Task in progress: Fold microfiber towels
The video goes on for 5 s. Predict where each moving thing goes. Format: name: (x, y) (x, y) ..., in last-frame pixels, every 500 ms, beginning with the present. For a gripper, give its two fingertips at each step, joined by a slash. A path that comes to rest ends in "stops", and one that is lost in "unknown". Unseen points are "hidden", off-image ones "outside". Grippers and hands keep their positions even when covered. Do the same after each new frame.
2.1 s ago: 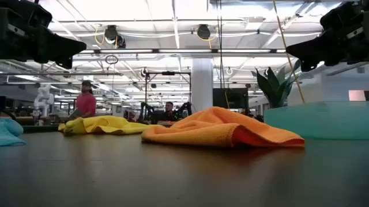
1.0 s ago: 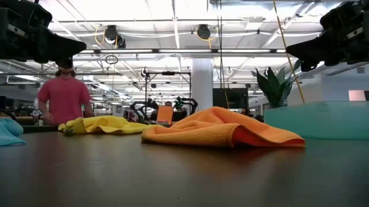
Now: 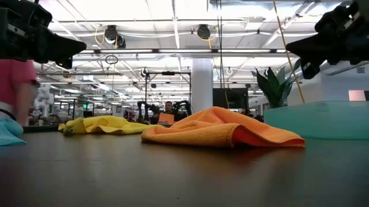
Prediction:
right gripper: (285, 46)/(287, 48) (293, 38)/(295, 40) (265, 47)/(267, 49) (240, 37)/(241, 43) (226, 21)/(223, 32) (218, 21)/(215, 29) (210, 39)/(213, 33) (205, 52)/(209, 44) (196, 38)/(200, 29) (184, 42)/(189, 33) (179, 74)/(183, 67)

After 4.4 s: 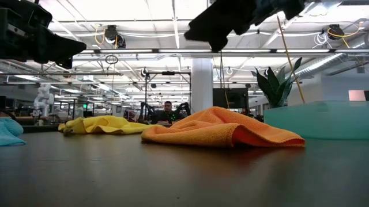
orange microfiber towel: (222, 129) (222, 129) (222, 129) (221, 129) (217, 128) (213, 128) (214, 124) (215, 121) (213, 125) (211, 129) (211, 129)
right gripper: (184, 36)/(190, 26) (180, 68)/(184, 60) (175, 100)/(179, 94) (173, 119)/(177, 114) (177, 117)/(179, 113) (180, 114)/(181, 112) (202, 104)/(201, 100) (223, 93)/(221, 89) (235, 89)/(234, 73) (227, 78)/(233, 59) (215, 79)/(222, 67)

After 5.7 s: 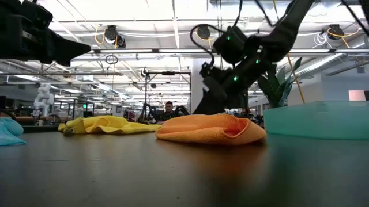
orange microfiber towel: (211, 129) (211, 129) (211, 129) (219, 130) (230, 131) (240, 133) (254, 127) (268, 121) (262, 105) (242, 88) (220, 78)
left gripper: (91, 48)/(89, 49) (93, 47)/(91, 49) (93, 40)/(90, 43) (115, 37)/(111, 40) (142, 34)/(137, 38) (169, 31)/(163, 36) (202, 65)/(199, 64) (236, 109)/(238, 100) (216, 69)/(220, 61) (172, 12)/(176, 8) (148, 10)/(151, 7)
right gripper: (193, 120)/(190, 117) (178, 129)/(176, 126) (177, 77)/(179, 75) (208, 84)/(206, 81) (247, 106)/(238, 102) (285, 128)/(271, 122) (318, 103)/(309, 96) (349, 65)/(349, 59) (339, 45)/(342, 39) (317, 39)/(320, 33) outside

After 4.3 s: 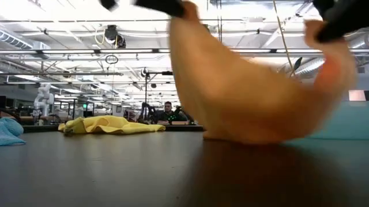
orange microfiber towel: (251, 92) (229, 82) (207, 72) (191, 70) (202, 95) (200, 115) (194, 134) (187, 152) (173, 158) (146, 139) (177, 163)
left gripper: (182, 13)/(186, 8) (158, 11)/(161, 7) (134, 9)/(136, 6) (115, 17)/(117, 15) (121, 65)/(119, 63) (124, 92)/(123, 90) (126, 114)/(127, 111) (129, 136)/(132, 133) (165, 104)/(167, 101) (186, 131)/(189, 129) (190, 132)/(192, 129)
right gripper: (317, 39)/(320, 33) outside outside outside (209, 13)/(210, 7) (230, 50)/(230, 45) (258, 96)/(255, 92) (285, 142)/(280, 139) (323, 97)/(325, 92) (270, 120)/(265, 109) outside

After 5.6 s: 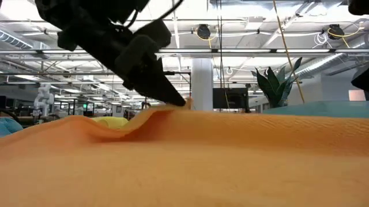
orange microfiber towel: (184, 158) (184, 163) (184, 163) (184, 160) (184, 157) (182, 159) (176, 155) (202, 142) (198, 145) (195, 147) (193, 148)
left gripper: (183, 105)/(186, 102) (191, 115)/(199, 109) (205, 129)/(210, 125) (200, 114)/(203, 111) (183, 92)/(185, 88) (168, 82)/(171, 78) (129, 100)/(132, 97) (137, 91)/(140, 89) (126, 87)/(129, 85) (116, 84)/(119, 81) (90, 80)/(95, 76)
right gripper: outside outside outside outside outside (287, 54)/(290, 48) (208, 130)/(204, 126) (232, 130)/(227, 128) (256, 117)/(250, 113) (280, 105)/(274, 99) outside

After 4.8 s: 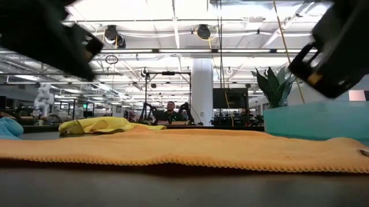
orange microfiber towel: (193, 148) (193, 148) (193, 148) (193, 148) (187, 139) (183, 122) (194, 109) (199, 117) (208, 99) (200, 102) (193, 126)
left gripper: (90, 80)/(95, 76) outside (9, 128)/(35, 123) (26, 126)/(43, 118) (22, 104)/(31, 95) (26, 69)/(31, 61) (88, 57)/(92, 51) (122, 78)/(125, 75) outside outside (124, 82)/(128, 78)
right gripper: outside outside outside outside outside outside (298, 41)/(295, 37) (292, 82)/(289, 79) outside outside (303, 93)/(299, 89)

